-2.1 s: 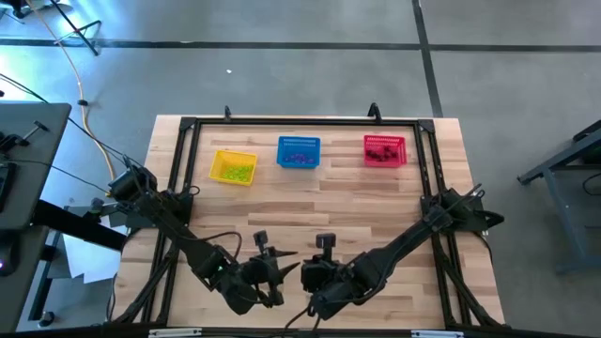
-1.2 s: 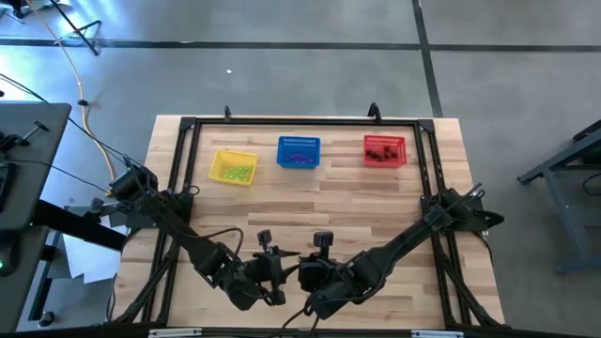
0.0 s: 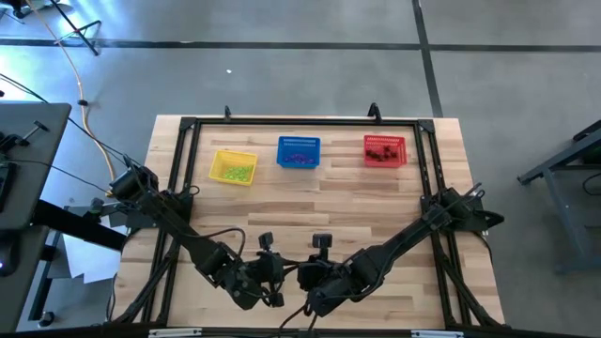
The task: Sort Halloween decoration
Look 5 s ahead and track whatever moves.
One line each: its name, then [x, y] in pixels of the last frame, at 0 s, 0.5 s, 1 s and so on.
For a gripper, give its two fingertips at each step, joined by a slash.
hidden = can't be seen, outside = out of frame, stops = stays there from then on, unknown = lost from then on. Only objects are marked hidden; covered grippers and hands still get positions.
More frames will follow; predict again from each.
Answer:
robot's left gripper: [302, 262]/[302, 262] [302, 264]/[302, 264] [300, 263]/[300, 263] [273, 220]/[273, 220] [228, 174]/[228, 174] [226, 176]/[226, 176] [229, 169]/[231, 171] [246, 195]/[249, 199] [270, 254]/[269, 260] [270, 270]/[269, 276] [270, 270]/[269, 275]
robot's right gripper: [302, 266]/[302, 265] [302, 269]/[303, 264] [303, 267]/[304, 257] [317, 258]/[319, 249] [334, 256]/[336, 247] [334, 254]/[336, 244] [335, 255]/[337, 245] [337, 262]/[340, 253] [330, 292]/[332, 282] [314, 293]/[316, 285] [314, 295]/[316, 287]

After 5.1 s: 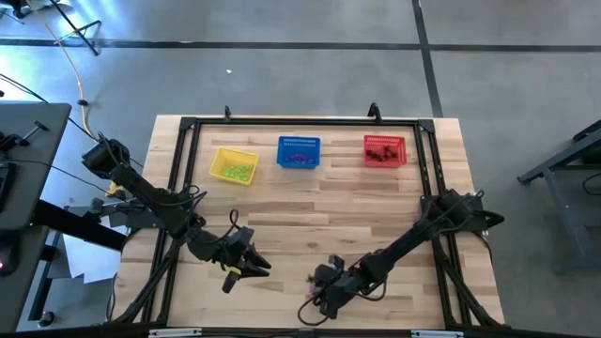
purple toy spider: [314, 286] [311, 281] [310, 280] [310, 280] hidden hidden hidden hidden hidden [299, 158] [299, 158]
robot's right gripper: [313, 293]/[315, 285] [312, 283]/[313, 279] [314, 283]/[314, 283] [311, 278]/[311, 278] [314, 225]/[314, 225] [313, 160]/[313, 160] [312, 147]/[312, 147] [305, 155]/[305, 155] [303, 156]/[303, 156] [303, 158]/[306, 155] [303, 162]/[308, 157]

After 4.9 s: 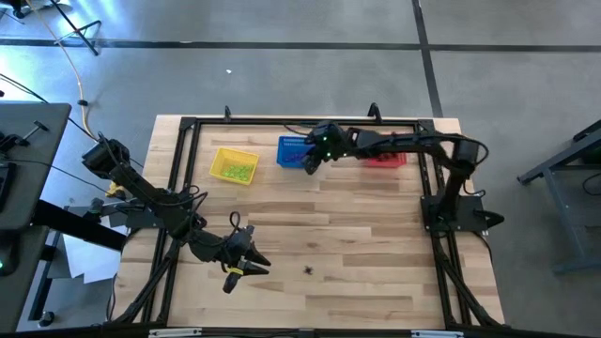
robot's left gripper: [270, 267]/[268, 273] [270, 267]/[268, 273] [271, 266]/[270, 272] [271, 266]/[269, 272] [270, 266]/[269, 272] [270, 265]/[269, 271] [270, 265]/[269, 271] [272, 259]/[271, 265] [281, 235]/[281, 242] [284, 223]/[285, 229] [285, 220]/[286, 225]
robot's right gripper: [301, 159]/[307, 153] [320, 233]/[323, 226] [315, 269]/[317, 261] [309, 272]/[310, 264] [309, 273]/[310, 267] [310, 267]/[310, 267] [320, 250]/[320, 250] [364, 198]/[364, 198] [384, 155]/[384, 155] [387, 146]/[387, 146] [390, 151]/[390, 151]

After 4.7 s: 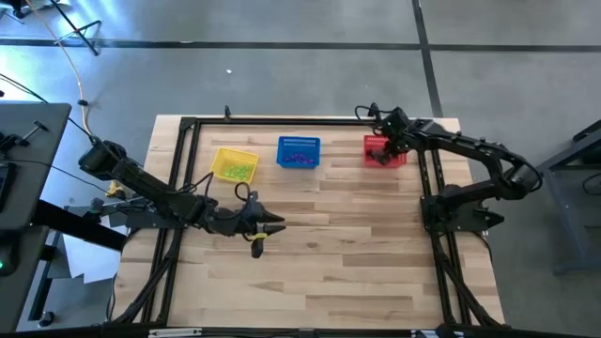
robot's left gripper: [285, 221]/[286, 227] [285, 220]/[286, 226] [281, 214]/[283, 220] [265, 207]/[266, 212] [260, 209]/[262, 214] [261, 210]/[263, 215] [262, 210]/[264, 215] [264, 211]/[265, 215] [263, 216]/[264, 221] stops
robot's right gripper: [389, 148]/[389, 148] [387, 150]/[390, 149] [361, 159]/[365, 156] [351, 203]/[353, 197] [353, 233]/[354, 226] [361, 232]/[362, 226] [365, 231]/[365, 225] [366, 237]/[366, 231] [374, 232]/[374, 227] [379, 225]/[377, 220] [386, 219]/[383, 214]

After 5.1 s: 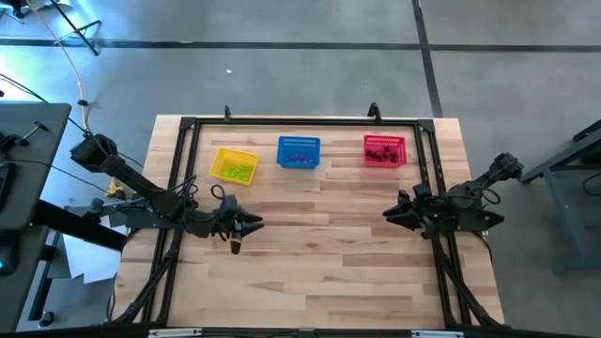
robot's left gripper: [263, 220]/[264, 224] [262, 234]/[262, 239] [250, 239]/[249, 244] [236, 239]/[234, 244] [232, 236]/[230, 241] [224, 245]/[220, 250] [217, 245]/[212, 250] [217, 244]/[212, 248] stops

